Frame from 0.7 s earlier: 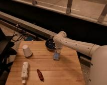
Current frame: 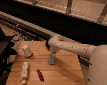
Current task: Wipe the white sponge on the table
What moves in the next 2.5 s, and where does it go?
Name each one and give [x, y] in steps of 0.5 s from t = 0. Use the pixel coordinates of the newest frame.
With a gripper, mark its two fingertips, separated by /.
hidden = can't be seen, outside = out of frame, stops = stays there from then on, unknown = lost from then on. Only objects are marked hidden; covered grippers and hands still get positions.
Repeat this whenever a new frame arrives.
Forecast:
blue-grey sponge: [52, 60] [52, 59] [52, 57] [52, 57] [51, 59] [56, 56]
robot's right gripper: [53, 55]/[53, 55] [58, 57]/[58, 56] [59, 52]/[59, 51] [52, 53]/[52, 52] [51, 55]/[51, 54] [58, 51]/[58, 51]

